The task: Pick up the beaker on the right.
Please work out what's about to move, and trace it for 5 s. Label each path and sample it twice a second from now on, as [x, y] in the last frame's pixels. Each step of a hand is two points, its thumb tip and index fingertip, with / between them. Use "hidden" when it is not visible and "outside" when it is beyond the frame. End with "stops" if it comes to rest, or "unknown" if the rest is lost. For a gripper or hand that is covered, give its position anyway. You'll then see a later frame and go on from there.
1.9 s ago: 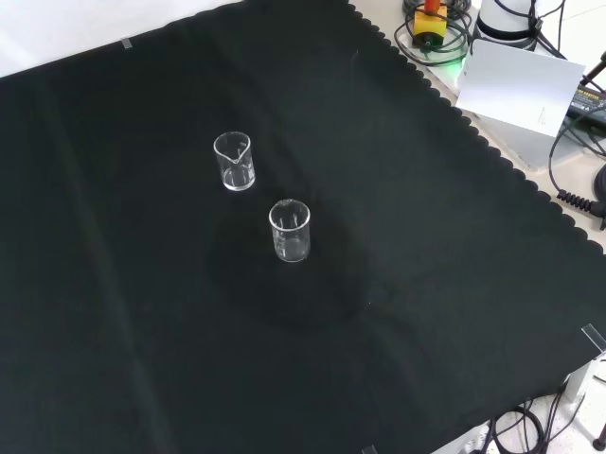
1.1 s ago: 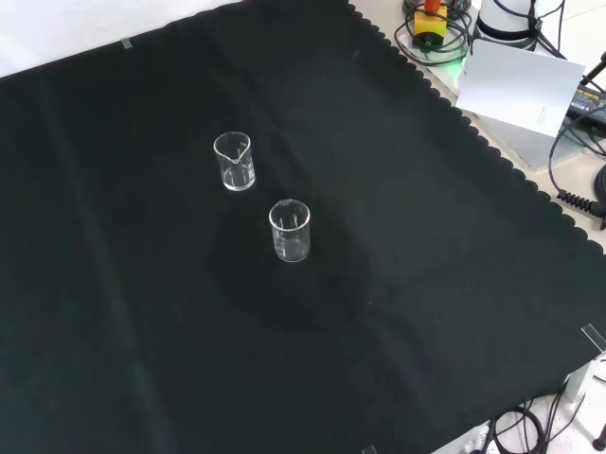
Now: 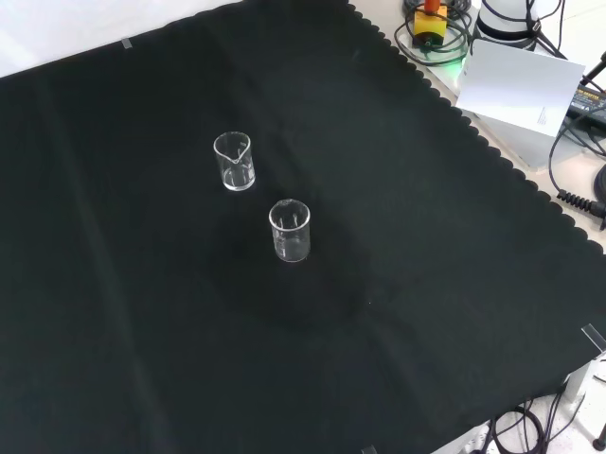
white five-fingered robot hand: outside outside [262, 51]/[194, 38] [253, 56]/[184, 42] [251, 74]/[179, 64] [263, 110]/[192, 112] [262, 123]/[190, 126] [263, 131]/[190, 135] [263, 138]/[193, 144] [263, 143]/[194, 150] [263, 146]/[194, 154]

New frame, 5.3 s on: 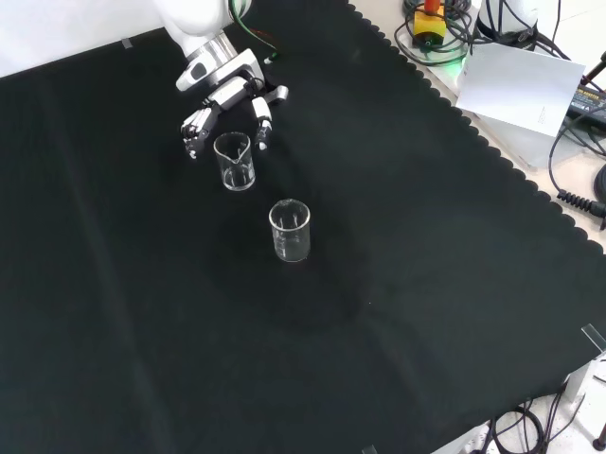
clear glass beaker: [235, 162] [235, 162] [235, 162] [235, 162] [235, 162] [235, 162] [234, 164] [237, 165] [236, 161] [231, 151] [232, 137]
white five-fingered robot hand: [262, 148]/[193, 156] [264, 151]/[195, 160] [265, 154]/[197, 165] [264, 159]/[196, 168] [262, 162]/[200, 170] [259, 160]/[208, 168] [259, 165]/[209, 170] [261, 170]/[210, 176] [262, 165]/[213, 171] [259, 157]/[207, 160] [261, 144]/[207, 146]

